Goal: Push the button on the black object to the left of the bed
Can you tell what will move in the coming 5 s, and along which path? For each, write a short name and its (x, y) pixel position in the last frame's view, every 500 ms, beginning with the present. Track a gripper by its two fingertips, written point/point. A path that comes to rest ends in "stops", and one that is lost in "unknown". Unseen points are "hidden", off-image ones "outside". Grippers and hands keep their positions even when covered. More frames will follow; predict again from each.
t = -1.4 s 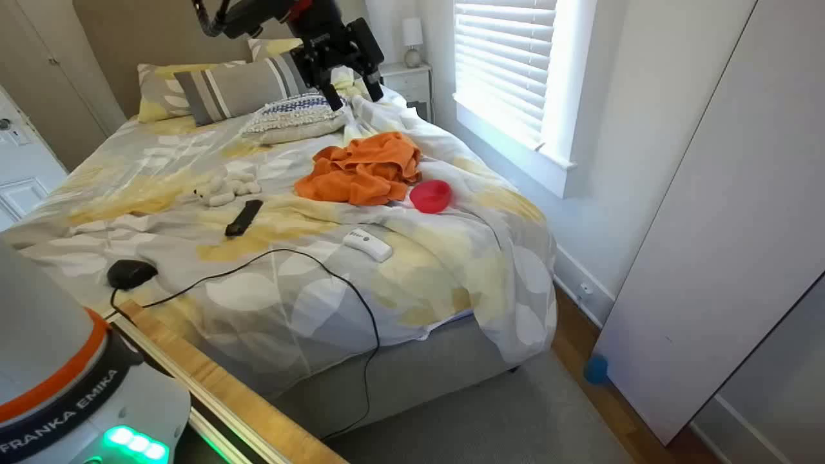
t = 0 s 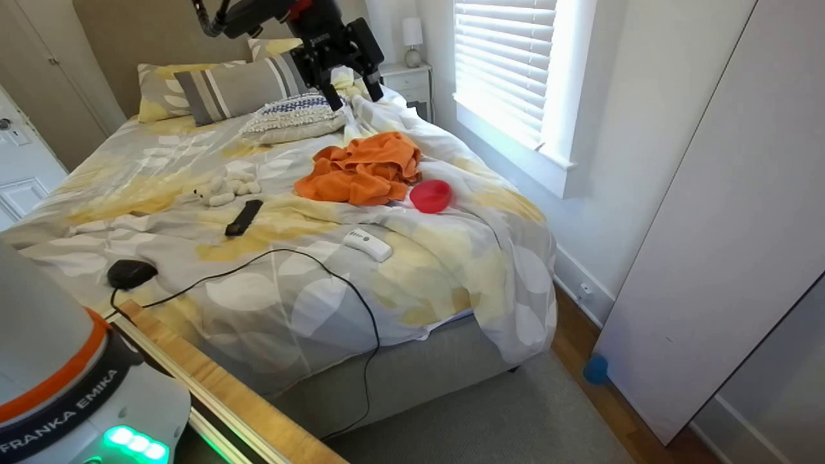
gripper: (378, 98)/(340, 108) (378, 98)/(340, 108) (354, 92)/(317, 103) (243, 88)/(200, 94) (148, 106)/(94, 117) (143, 109)/(88, 120) (94, 110)/(33, 123) (22, 142)/outside (66, 182)/(9, 203) (82, 205)/(33, 216) (79, 221)/(32, 229)

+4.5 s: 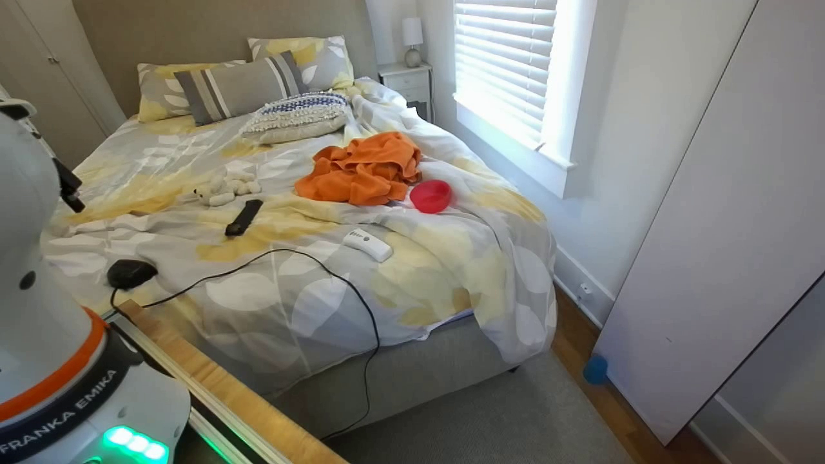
gripper: (81, 208)/(33, 219) (79, 221)/(32, 229) (78, 221)/(32, 226) (86, 247)/(52, 248) (102, 260)/(94, 259) (115, 272)/(115, 272) (113, 274)/(112, 274) (107, 273)/(107, 273) (124, 243)/(123, 243) (135, 231)/(122, 230) (141, 208)/(107, 208)

